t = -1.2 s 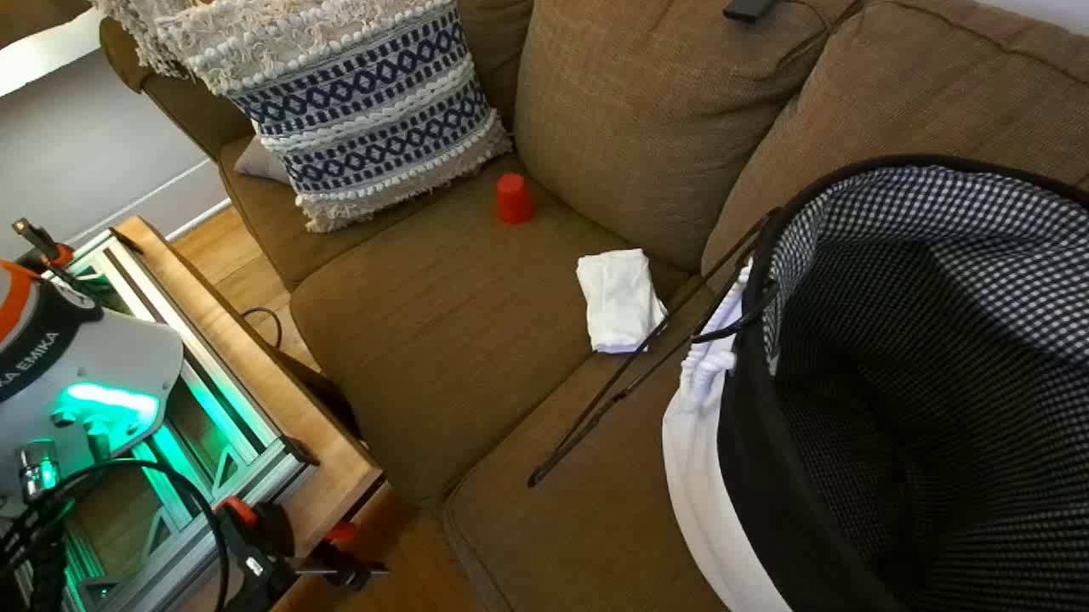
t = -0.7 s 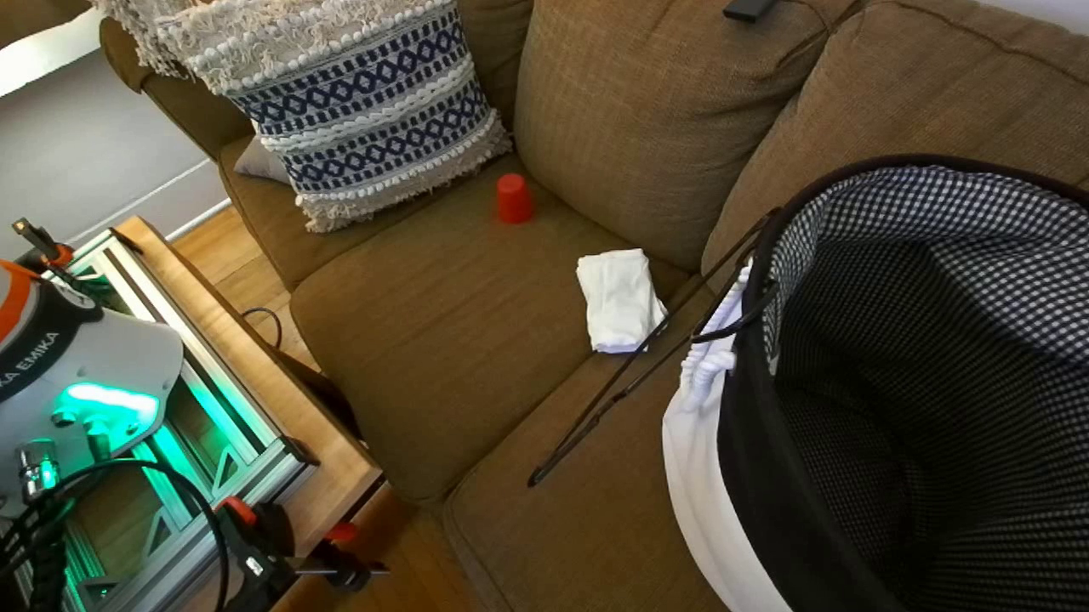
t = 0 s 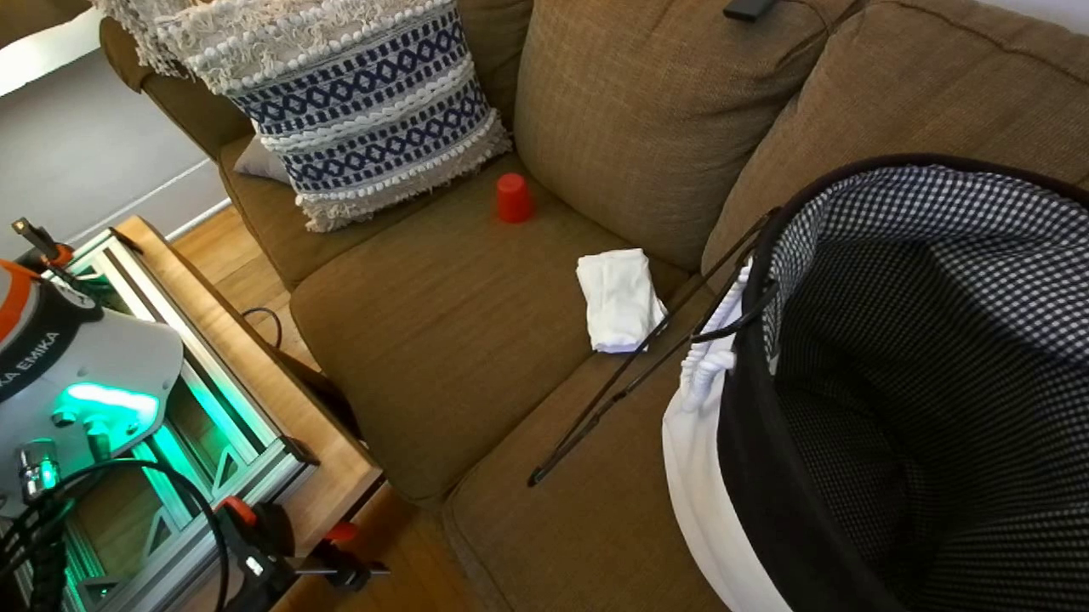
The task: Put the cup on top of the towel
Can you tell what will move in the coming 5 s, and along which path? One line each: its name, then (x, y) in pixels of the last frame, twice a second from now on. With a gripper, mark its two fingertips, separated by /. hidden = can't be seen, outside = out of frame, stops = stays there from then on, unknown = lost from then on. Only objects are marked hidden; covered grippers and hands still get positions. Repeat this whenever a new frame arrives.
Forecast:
red plastic cup: (514, 199) (514, 199) (514, 199) (514, 199) (514, 199) (514, 199) (514, 199) (514, 199) (514, 199) (512, 185) (560, 195)
gripper: outside (399, 79)/(351, 51) (409, 136)/(366, 107) (412, 135)/(369, 106) (465, 137)/(425, 114) (476, 129)/(436, 107) (513, 173)/(478, 153) (522, 199)/(490, 181) (526, 198)/(500, 186) (521, 181)/(497, 170) (565, 193)/(545, 175)

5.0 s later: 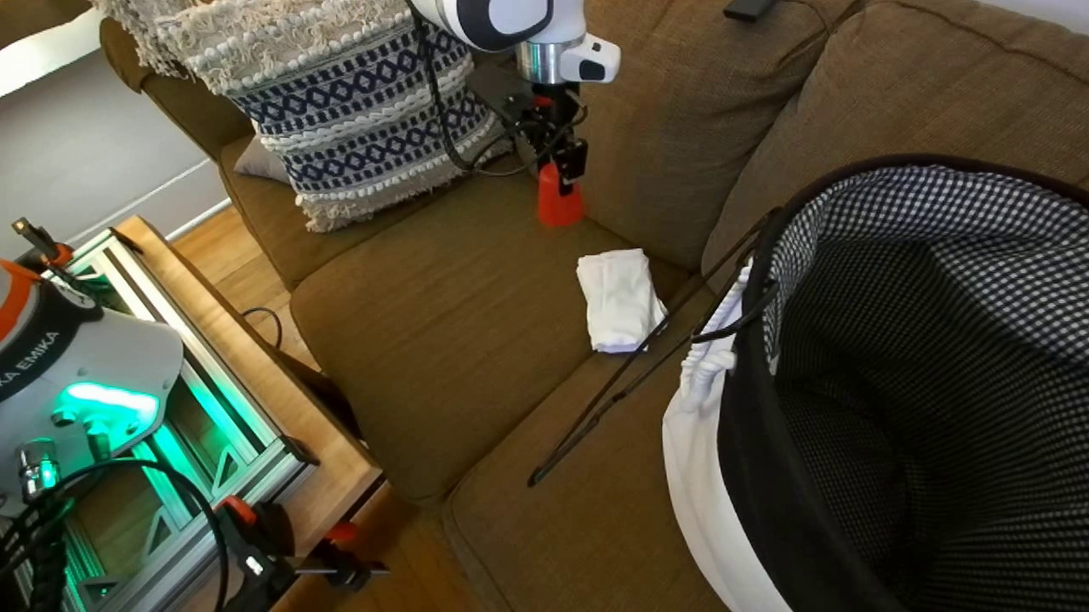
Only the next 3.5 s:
red plastic cup: (560, 195) (608, 268) (611, 228) (613, 242) (616, 256) (617, 268) (614, 276) (611, 284)
gripper: (565, 193)/(545, 175) (613, 282)/(602, 249) (607, 237)/(600, 204) (607, 253)/(603, 220) (610, 256)/(606, 223) (612, 278)/(611, 246) (598, 304)/(600, 268) (634, 256)/(629, 210)

